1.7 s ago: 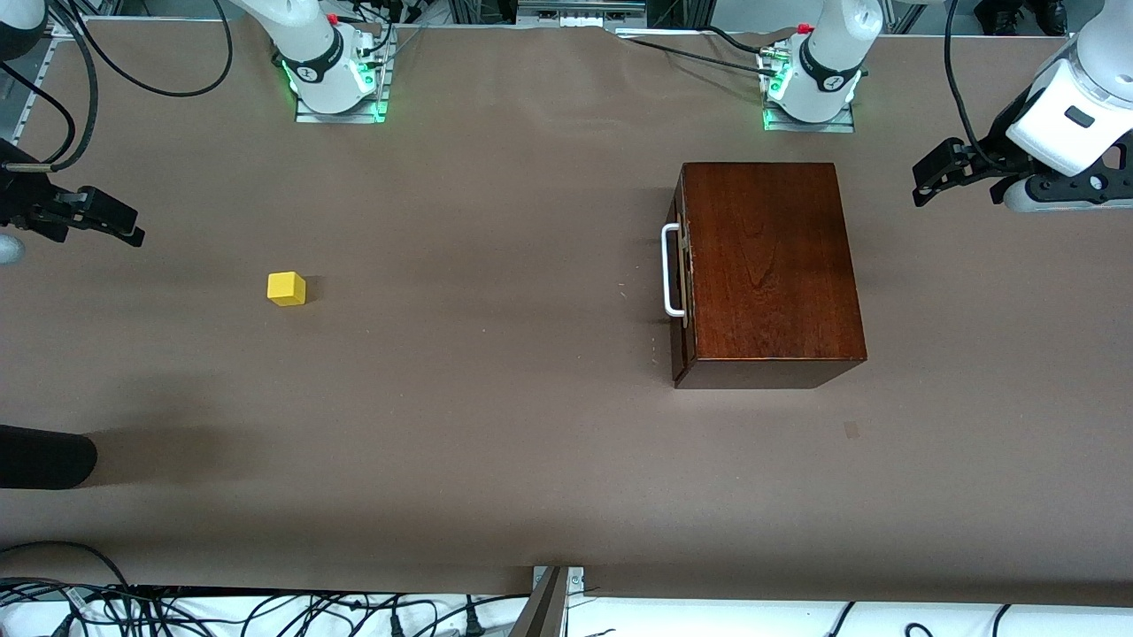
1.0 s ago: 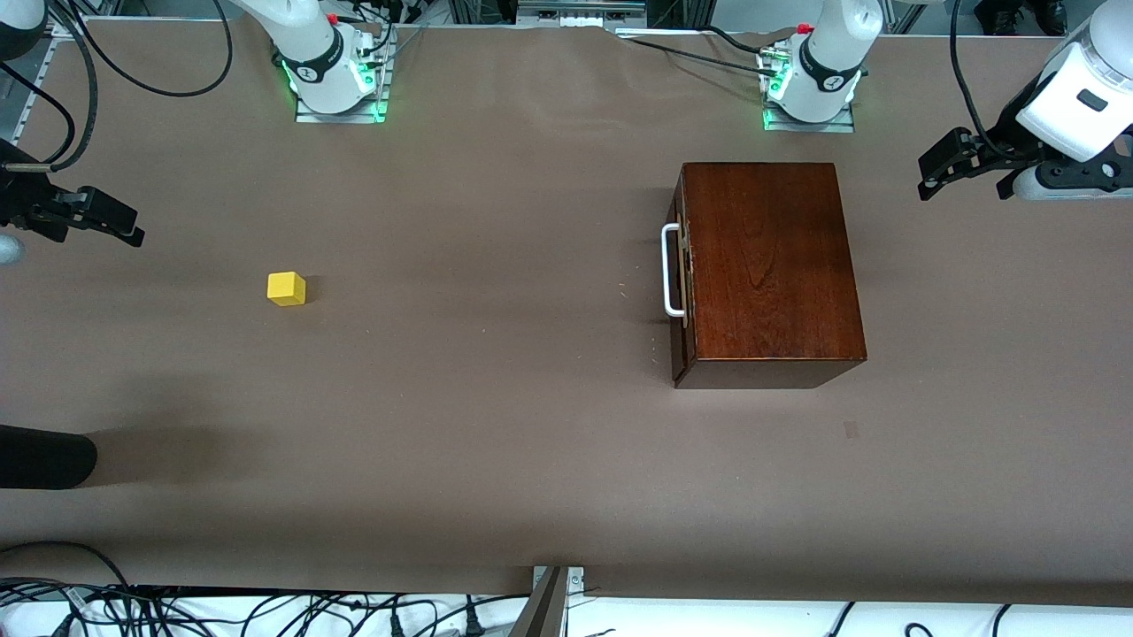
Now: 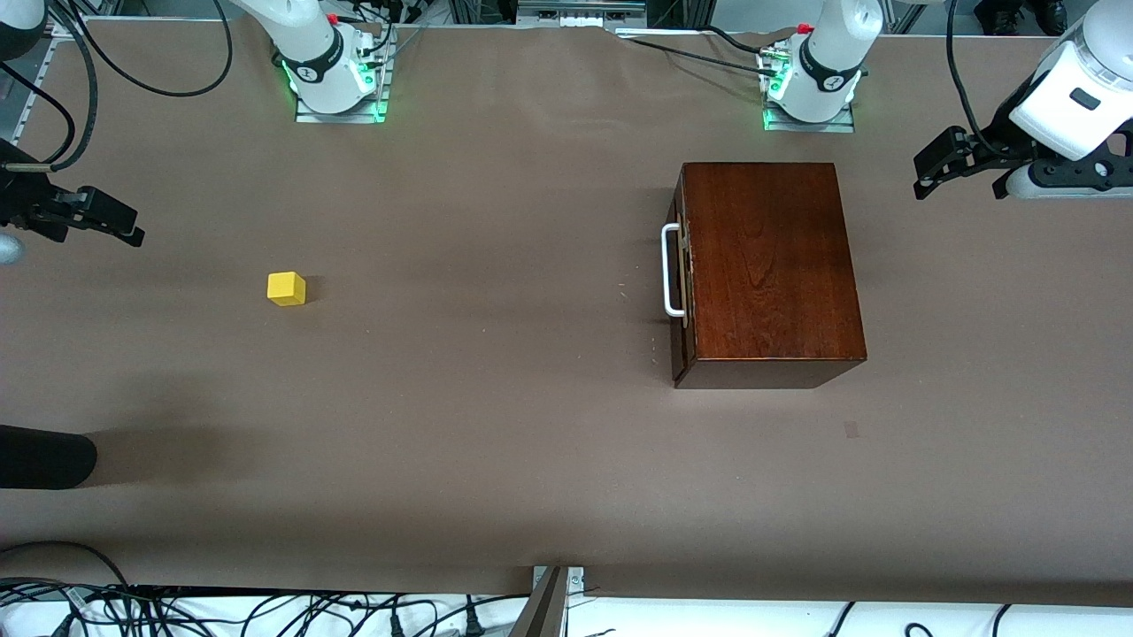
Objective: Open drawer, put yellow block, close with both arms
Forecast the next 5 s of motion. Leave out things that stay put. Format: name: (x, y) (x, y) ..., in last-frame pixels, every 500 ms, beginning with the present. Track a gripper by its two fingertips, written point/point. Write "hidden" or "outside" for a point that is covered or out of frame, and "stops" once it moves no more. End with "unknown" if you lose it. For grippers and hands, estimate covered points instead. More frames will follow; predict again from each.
robot's left gripper: (919, 191)/(992, 190) (915, 195)/(988, 194) (863, 189)/(936, 193) (708, 174)/(777, 173) (616, 180)/(674, 174) (600, 207)/(651, 203) (612, 240)/(660, 237) (619, 258)/(665, 255) (628, 272)/(675, 270) stops
robot's right gripper: (68, 236)/(138, 240) (69, 235)/(139, 239) (73, 235)/(142, 239) (76, 235)/(145, 239) (85, 236)/(153, 240) (93, 240)/(159, 244) (118, 253)/(181, 257) (147, 254)/(206, 257) (197, 267)/(248, 269) (222, 274)/(272, 269) (238, 286)/(286, 277)

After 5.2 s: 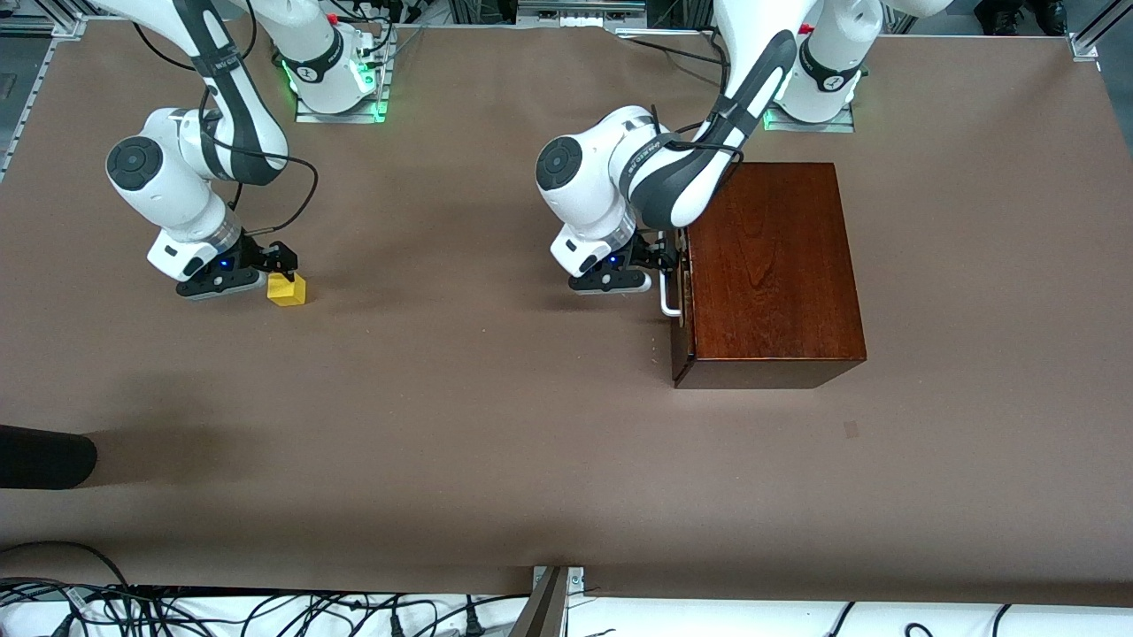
yellow block: (287, 288) (288, 289) (288, 290) (290, 292) (292, 295) (283, 301) (267, 312) (251, 316) (249, 318) (254, 318) (283, 310)
wooden drawer with white handle: (751, 271) (736, 271) (722, 271) (711, 271) (701, 271) (695, 271) (687, 271) (680, 271) stops
robot's left gripper: (619, 276)/(666, 273) (604, 276)/(651, 273) (591, 275)/(638, 273) (577, 275)/(624, 273) (567, 271)/(614, 268) (563, 271)/(609, 268) (554, 270)/(601, 268) (548, 269)/(594, 267) (544, 268)/(590, 265) (528, 231)/(576, 229) (543, 206)/(597, 199)
robot's right gripper: (241, 288)/(289, 279) (244, 294)/(291, 284) (256, 301)/(302, 290) (269, 301)/(299, 293) (275, 302)/(302, 295) (272, 307)/(299, 299) (251, 320)/(282, 311) (233, 324)/(267, 312) (230, 328)/(264, 316) (238, 327)/(272, 314) (261, 321)/(294, 306)

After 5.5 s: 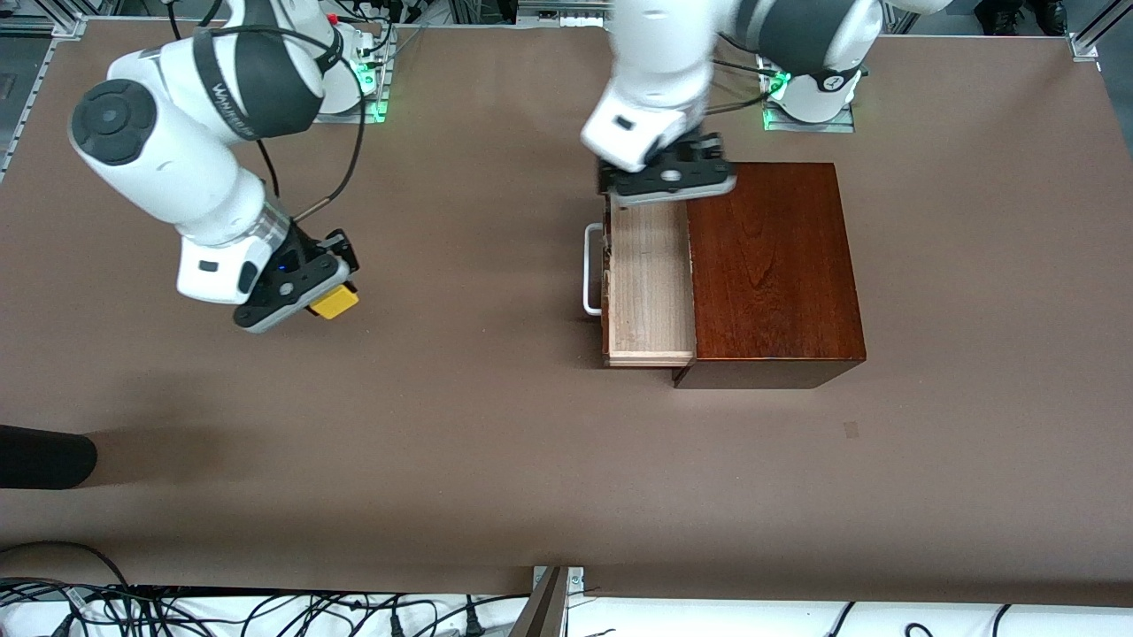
yellow block: (331, 297) (404, 284) (500, 260) (578, 242) (617, 245) (633, 257) (638, 268) stops
robot's left gripper: (624, 202)/(689, 194) (755, 200)/(826, 197) (888, 208)/(961, 211) (927, 211)/(999, 213) (962, 222)/(1032, 224) (958, 225)/(1027, 228) stops
robot's right gripper: (316, 310)/(348, 290) (388, 300)/(417, 276) (496, 271)/(518, 243) (568, 257)/(584, 228) (614, 256)/(625, 229) (638, 274)/(644, 247) (649, 287)/(649, 260) (646, 289)/(645, 263) (644, 292)/(642, 262) (645, 289)/(641, 245) (618, 275)/(619, 226)

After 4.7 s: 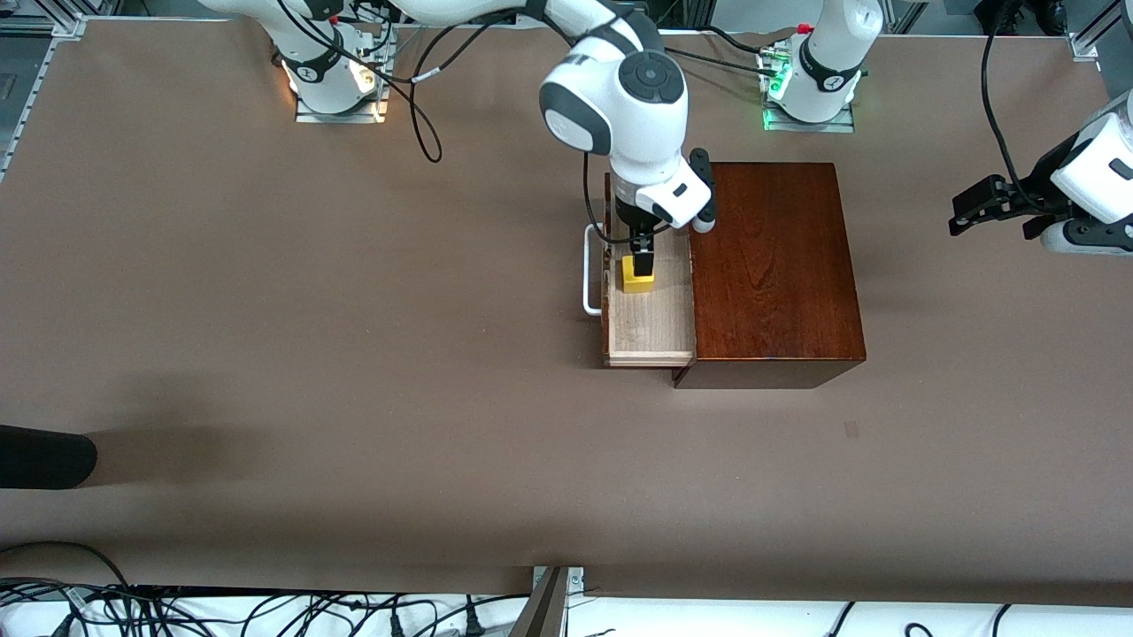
robot's left gripper: (954, 227)/(1023, 230) (943, 223)/(1016, 230) (830, 211)/(899, 215) (731, 197)/(752, 195) (666, 194)/(667, 193) (581, 195)/(582, 195) (539, 222)/(539, 221) (541, 243)/(542, 243) (558, 258)/(558, 258) (570, 263)/(570, 262) (584, 268)/(585, 267)
robot's right gripper: (641, 275)/(638, 229) (579, 294)/(588, 242) (467, 328)/(494, 271) (364, 338)/(406, 282) (257, 306)/(324, 270) (160, 273)/(233, 262) (77, 246)/(150, 245) (71, 243)/(144, 244) (79, 243)/(149, 248) stops

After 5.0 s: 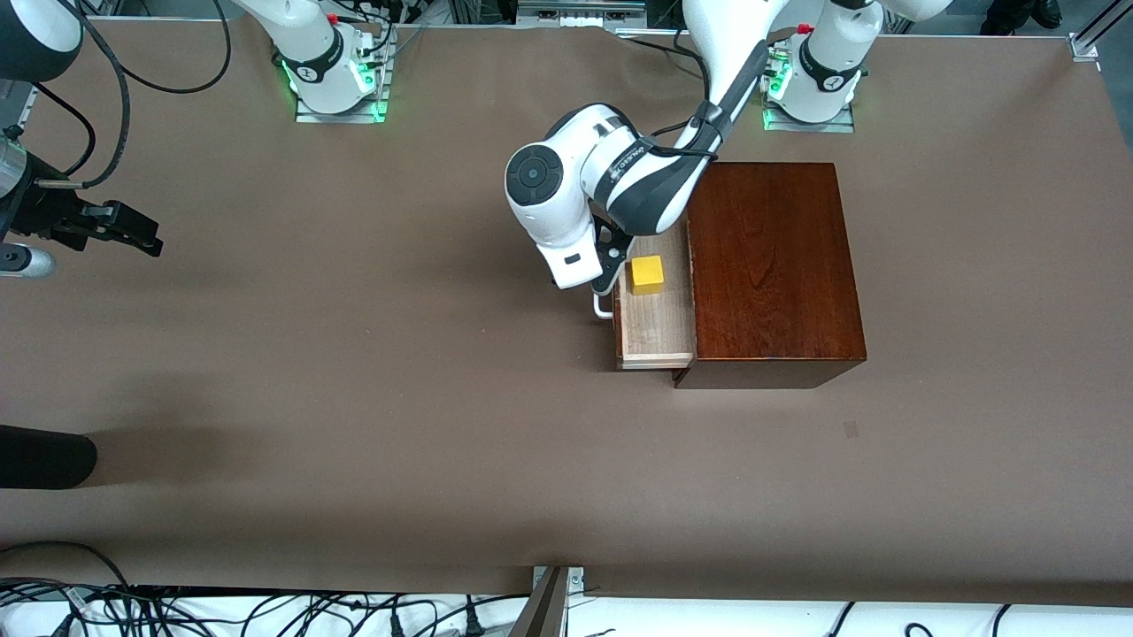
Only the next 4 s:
yellow block: (646, 274) (667, 274) (690, 274) hidden hidden hidden hidden hidden hidden
wooden drawer with white handle: (685, 271) (706, 271) (738, 271) (752, 271) stops
robot's left gripper: (584, 267)/(584, 267) (604, 268)/(604, 268) (642, 274)/(642, 274) (652, 276)/(652, 276) (632, 268)/(642, 256) (631, 254)/(677, 219) (744, 232)/(802, 206) (876, 225)/(941, 216) (916, 220)/(985, 218)

